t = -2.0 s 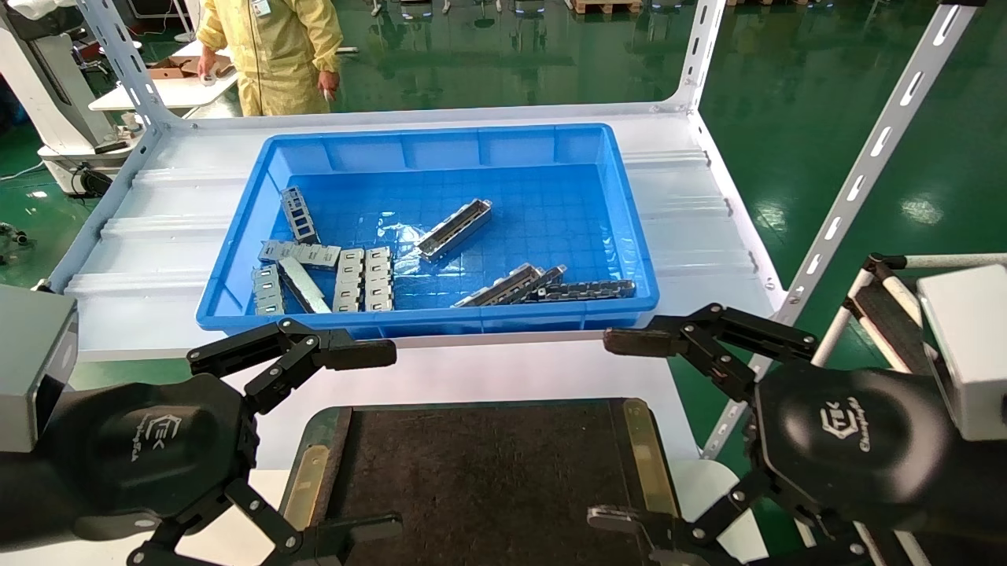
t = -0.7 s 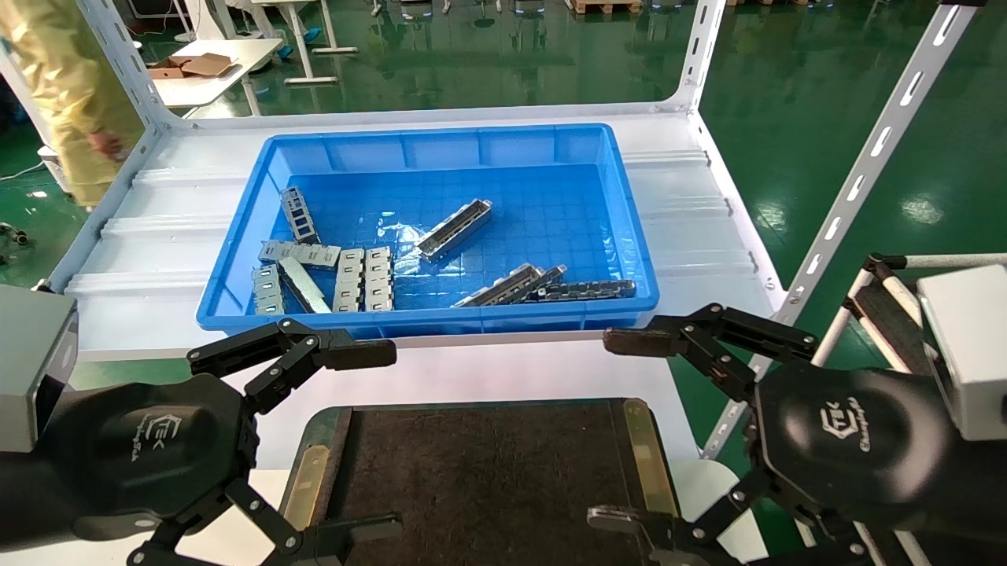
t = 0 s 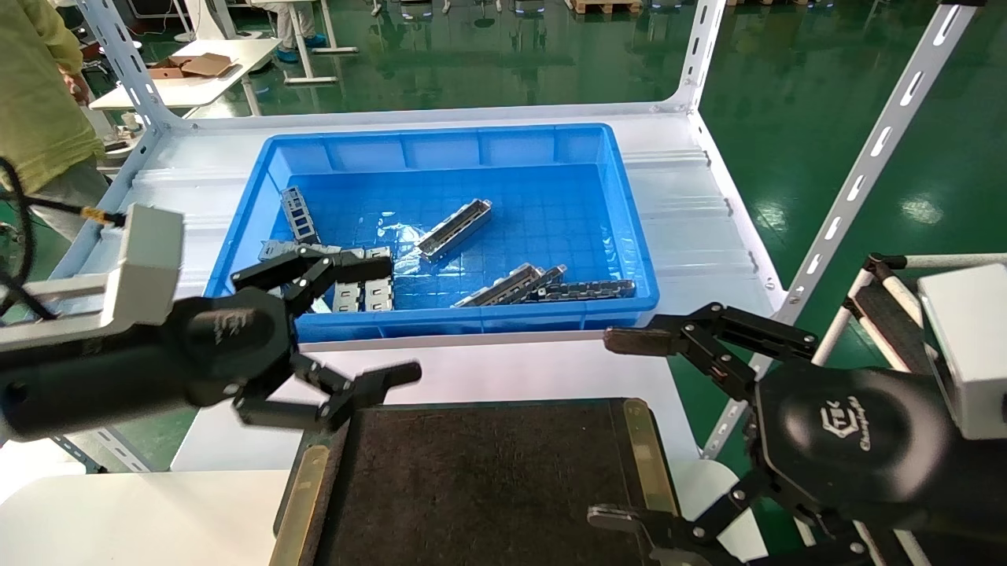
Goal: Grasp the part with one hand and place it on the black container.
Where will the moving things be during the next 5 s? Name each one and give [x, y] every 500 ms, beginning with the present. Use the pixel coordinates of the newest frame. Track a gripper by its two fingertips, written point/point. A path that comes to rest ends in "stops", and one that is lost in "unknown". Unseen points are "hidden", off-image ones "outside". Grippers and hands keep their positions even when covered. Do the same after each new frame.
gray metal part: [455, 228] [455, 228] [455, 228] [455, 228] [455, 228] [455, 228] [453, 227] [452, 228] [480, 258] [508, 288] [491, 392]
robot's left gripper: [409, 357]/[386, 273] [435, 279]/[403, 217] [444, 239]/[406, 193] [426, 231]/[383, 196] [431, 237]/[387, 206] [438, 243]/[400, 216] [434, 245]/[411, 229] [433, 225]/[421, 217] [463, 230]/[453, 218] [464, 309]/[457, 295] [448, 413]/[442, 399]
robot's right gripper: [656, 502]/[657, 364] [656, 502]/[657, 364] [656, 502]/[657, 364] [656, 502]/[657, 364] [655, 501]/[656, 364] [648, 490]/[650, 370] [634, 461]/[636, 390] [628, 434]/[629, 412] stops

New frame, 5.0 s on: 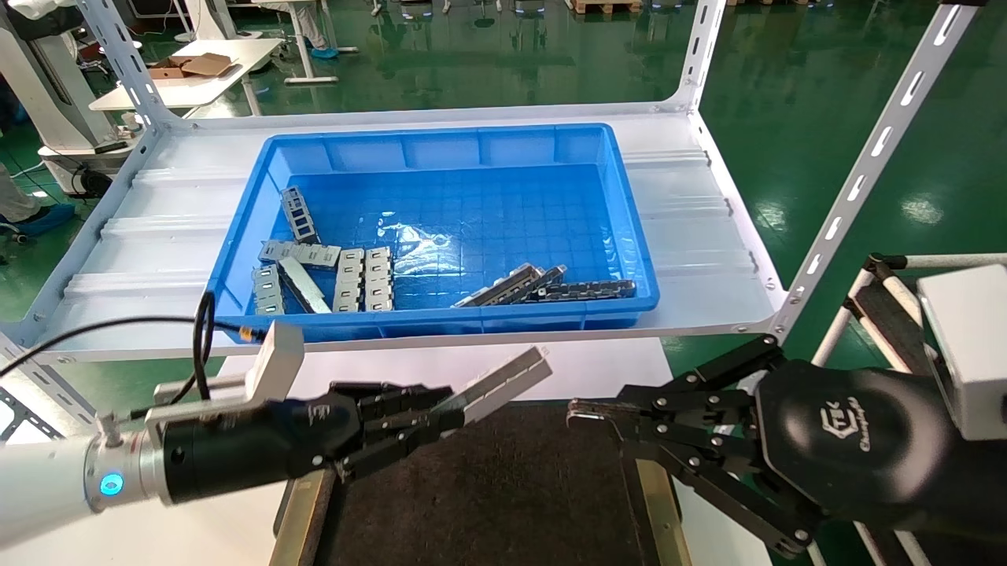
gray metal part: [491, 392] [497, 503] [494, 470] [507, 459] [510, 448] [510, 448] [509, 451] [513, 455] stops
robot's left gripper: [448, 413]/[442, 399] [460, 511]/[453, 497] [476, 502]/[465, 495] [493, 487]/[482, 485] [501, 472]/[488, 472] [505, 473]/[492, 474] [504, 474]/[492, 475] [507, 472]/[493, 474] [519, 464]/[494, 465] [531, 470]/[489, 459] [512, 511]/[467, 478]
robot's right gripper: [628, 426]/[628, 420] [628, 426]/[628, 420] [628, 426]/[628, 420] [628, 426]/[628, 420] [628, 426]/[628, 420] [628, 426]/[628, 420] [628, 426]/[628, 420] [628, 427]/[628, 419] [629, 441]/[630, 406] [638, 473]/[641, 382] [652, 496]/[653, 367]

